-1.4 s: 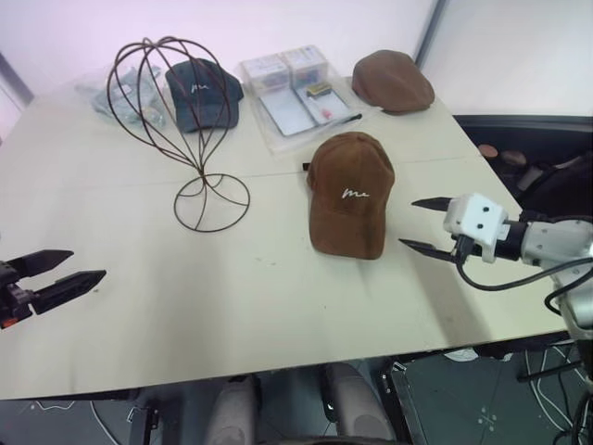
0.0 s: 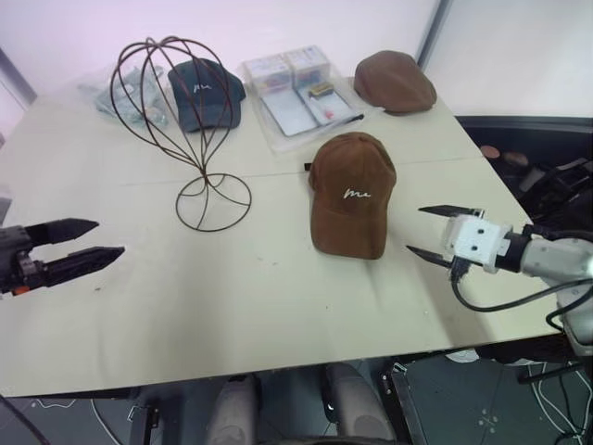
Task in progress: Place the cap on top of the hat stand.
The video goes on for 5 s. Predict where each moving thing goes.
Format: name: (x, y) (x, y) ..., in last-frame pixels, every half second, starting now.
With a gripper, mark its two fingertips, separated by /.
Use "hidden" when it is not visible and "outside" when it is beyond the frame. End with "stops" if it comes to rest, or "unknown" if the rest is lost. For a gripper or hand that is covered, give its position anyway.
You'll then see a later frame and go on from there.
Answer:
brown baseball cap: (349, 195) (349, 195) (349, 195) (349, 195) (349, 195) (334, 187) (328, 177) (304, 59) (176, 3) (116, 3) (130, 32)
left gripper: (99, 223)/(125, 248) (136, 192)/(155, 228) (151, 190)/(169, 224) (144, 196)/(165, 229) (144, 196)/(166, 228) (143, 196)/(166, 227) (134, 194)/(158, 226) (76, 150)/(103, 181) (12, 119)/(44, 149) (2, 114)/(38, 142) (14, 119)/(49, 147)
right gripper: (418, 210)/(406, 246) (408, 241)/(400, 272) (386, 235)/(379, 261) (377, 244)/(367, 270) (363, 233)/(357, 261) (353, 231)/(353, 243) (351, 214)/(350, 221) (350, 70)/(346, 72) (275, 0)/(270, 0) (191, 8)/(185, 18) (169, 71)/(166, 85)

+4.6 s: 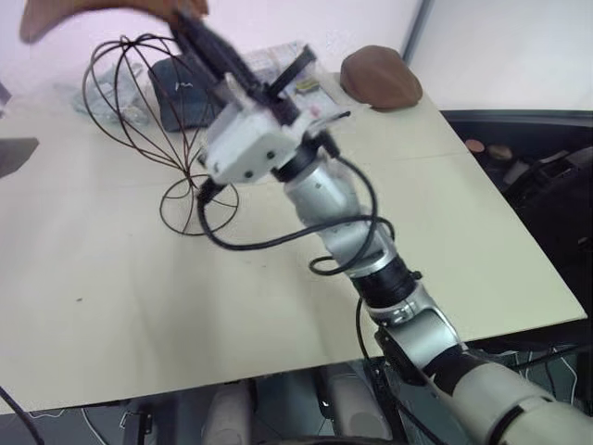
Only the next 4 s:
brown baseball cap: (111, 3) (134, 39) (121, 72) (133, 91) (155, 93) (161, 123) (166, 119) (163, 114) (158, 105)
left gripper: (3, 113)/(39, 141) (17, 121)/(52, 148) (25, 125)/(60, 152) (28, 125)/(63, 152) (31, 121)/(67, 147) (46, 122)/(83, 148) (52, 146)/(87, 170) (44, 156)/(79, 179) (33, 158)/(69, 181)
right gripper: (176, 10)/(170, 22) (168, 86)/(165, 100) (158, 135)/(159, 148) (166, 148)/(168, 161) (185, 142)/(187, 162) (201, 154)/(201, 198) (260, 132)/(247, 171) (290, 141)/(272, 175) (318, 137)/(300, 167)

